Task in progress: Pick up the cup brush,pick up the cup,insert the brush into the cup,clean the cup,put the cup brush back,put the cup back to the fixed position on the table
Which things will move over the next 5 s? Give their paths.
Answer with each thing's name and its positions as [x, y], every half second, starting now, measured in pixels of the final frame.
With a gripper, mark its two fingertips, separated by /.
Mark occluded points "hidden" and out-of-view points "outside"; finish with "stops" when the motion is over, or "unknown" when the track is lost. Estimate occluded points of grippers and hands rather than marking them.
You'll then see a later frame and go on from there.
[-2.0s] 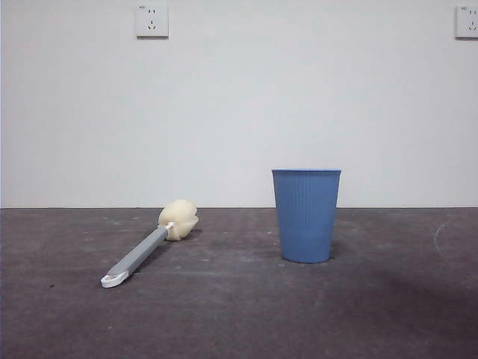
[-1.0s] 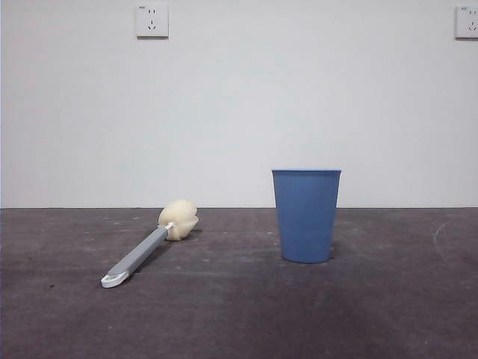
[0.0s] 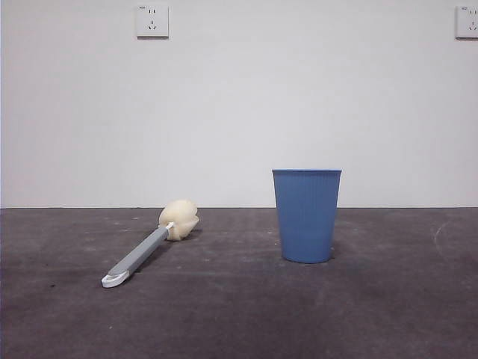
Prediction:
cup brush with grey handle and cream sponge head: [152, 242] [152, 242] [152, 242] [152, 242] [162, 243] [166, 202] [151, 117] [119, 88] stops
left gripper: outside [30, 88]/[88, 38] [89, 229]/[162, 224] [103, 260]/[151, 259] [116, 271]/[141, 273] [116, 221]/[135, 224] [94, 130]/[111, 133] [51, 93]/[67, 96] [46, 90]/[63, 93] stops
right gripper: outside outside outside outside outside outside [397, 57]/[455, 117] [327, 182]/[384, 210] [287, 223]/[340, 234] [273, 223]/[319, 231] [275, 222]/[313, 229]

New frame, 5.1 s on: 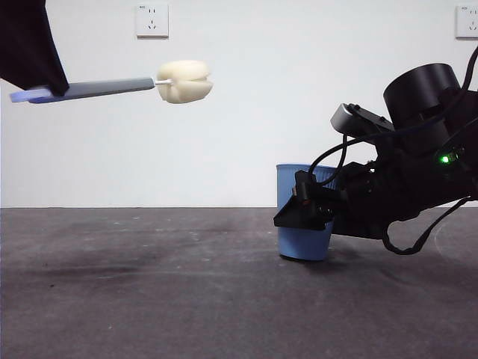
cup brush with grey handle and cream sponge head: [117, 87] [120, 115] [140, 131] [185, 153] [189, 153] [124, 147] [170, 149] [132, 141] [70, 100] [98, 139] [129, 219]
blue ribbed plastic cup: [307, 212] [337, 191] [369, 164] [341, 160] [320, 163] [320, 166] [310, 167] [310, 166] [295, 116] [300, 32] [328, 0]
left gripper: [45, 91]/[62, 94] [9, 117]/[23, 121] [1, 131]/[13, 135] [50, 145]/[62, 151] [72, 131]/[81, 138] [1, 112]/[1, 120] [35, 125]/[45, 132] [5, 109]/[7, 117] [0, 77]/[0, 84] [40, 147]/[52, 150] [77, 244]/[98, 247]
right gripper: [275, 222]/[312, 229] [314, 219]/[353, 207] [380, 205]/[387, 190] [362, 203]/[352, 187] [348, 208]/[327, 191] [346, 209]/[326, 192] [338, 213]/[318, 194] [334, 213]/[318, 194] [291, 153]/[318, 139] [278, 44]/[331, 39] [304, 0]/[356, 0]

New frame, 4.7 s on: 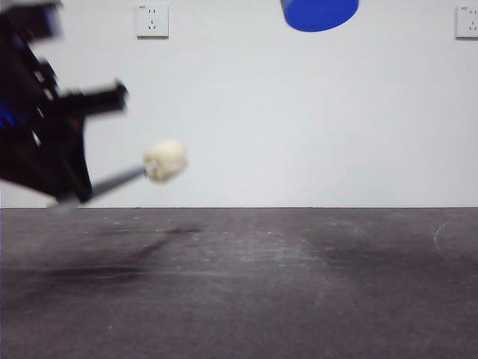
cup brush with grey handle and cream sponge head: [123, 177] [132, 244] stops
blue ribbed plastic cup: [311, 0] [338, 0] [336, 0] [311, 51] [291, 149] [294, 198] [298, 209] [300, 212] [302, 215] stops
left gripper: [66, 199]/[86, 200] [84, 272]/[105, 274] [87, 276]/[138, 272] [67, 206]/[128, 192] [30, 138]/[89, 113] [17, 124]/[75, 94] [16, 125]/[74, 95] [14, 128]/[72, 98] [14, 129]/[71, 99] [44, 117]/[77, 87] [66, 98]/[78, 86]
right gripper: [288, 0]/[340, 0] [314, 0]/[366, 0] [313, 0]/[365, 0] [280, 68]/[334, 71] [261, 170]/[307, 170] [267, 216]/[309, 214] [272, 228]/[313, 226] [281, 246]/[330, 241] [327, 241]/[387, 238] [440, 69]/[457, 90] outside

